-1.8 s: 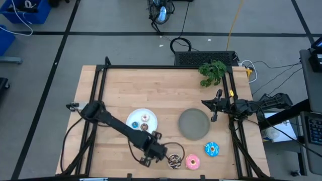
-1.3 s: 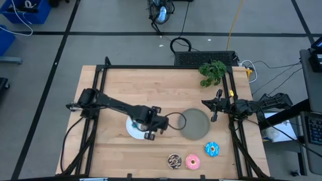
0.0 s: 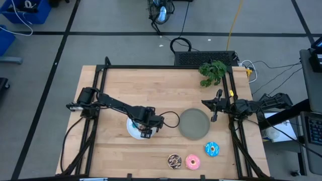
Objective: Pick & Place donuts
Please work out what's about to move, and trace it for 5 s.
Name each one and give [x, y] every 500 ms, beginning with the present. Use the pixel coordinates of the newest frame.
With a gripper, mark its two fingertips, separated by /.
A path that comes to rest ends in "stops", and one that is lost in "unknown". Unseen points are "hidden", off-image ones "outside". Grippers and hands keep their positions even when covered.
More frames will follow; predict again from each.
robot's left gripper: [153, 119]/[151, 129] [136, 103]/[136, 114] [129, 101]/[129, 101] [131, 103]/[131, 103] [130, 97]/[130, 98] [129, 96]/[129, 98] [130, 95]/[130, 97] stops
robot's right gripper: [202, 101]/[202, 101] [202, 101]/[202, 101] [202, 102]/[202, 102] [201, 105]/[201, 105] [201, 102]/[201, 102] [204, 126]/[204, 126] [211, 139]/[211, 139] [209, 146]/[209, 146] [212, 151]/[214, 144] [212, 149]/[214, 141] [212, 148]/[213, 144]

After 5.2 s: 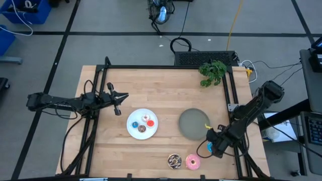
large blue donut: [214, 147] [208, 136] [202, 125] [198, 116] stops
robot's right gripper: [214, 146]/[214, 145] [206, 136]/[206, 136] [199, 111]/[199, 111] [198, 115]/[199, 114] [198, 116]/[198, 116] [196, 117]/[199, 113] [197, 117]/[200, 111] [196, 134]/[197, 129] [187, 153]/[187, 148] [184, 157]/[184, 155] [190, 151]/[190, 145]

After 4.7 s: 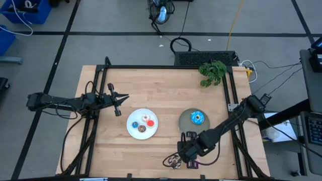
large pink donut: [193, 162] hidden hidden hidden hidden hidden hidden hidden [202, 129] stops
robot's right gripper: [186, 154]/[186, 151] [190, 156]/[190, 147] [194, 163]/[193, 153] [192, 163]/[190, 154] [193, 160]/[193, 157] [198, 142]/[198, 142] [201, 128]/[201, 127] [200, 127]/[201, 126] [200, 130]/[201, 125] [201, 130]/[202, 124] [202, 130]/[204, 121]

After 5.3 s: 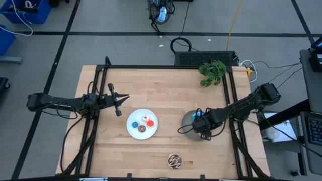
large striped chocolate donut: [175, 161] [175, 161] [175, 161] hidden hidden hidden hidden hidden hidden hidden [191, 127]
robot's right gripper: [204, 130]/[206, 121] [202, 128]/[204, 119] [181, 143]/[181, 136] [174, 162]/[173, 157] [172, 163]/[171, 158] [172, 161]/[171, 155] [172, 164]/[169, 154] [174, 161]/[171, 151] [174, 161]/[172, 155] [180, 137]/[180, 136] [191, 122]/[191, 122]

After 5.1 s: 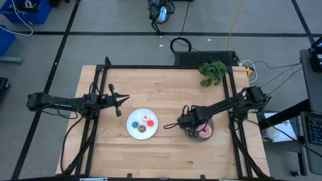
robot's left gripper: [130, 95]/[131, 97] [130, 95]/[131, 97] [130, 95]/[131, 97] [130, 95]/[131, 97] [130, 95]/[131, 97] [130, 94]/[130, 96] [129, 94]/[129, 95] [128, 88]/[128, 88] [125, 86]/[125, 86] [126, 93]/[126, 93] [127, 98]/[127, 98]
robot's right gripper: [191, 123]/[191, 123] [188, 123]/[188, 123] [189, 125]/[189, 125] [190, 126]/[190, 124] [191, 128]/[192, 121] [194, 115]/[195, 111] [200, 109]/[200, 109] [207, 106]/[207, 106] [206, 105]/[206, 105] [206, 105]/[206, 105] [203, 106]/[203, 106]

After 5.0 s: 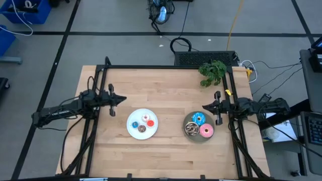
robot's left gripper: [127, 98]/[127, 98] [128, 102]/[128, 102] [128, 100]/[128, 100] [128, 101]/[128, 101] [129, 106]/[129, 106] [129, 100]/[129, 101] stops

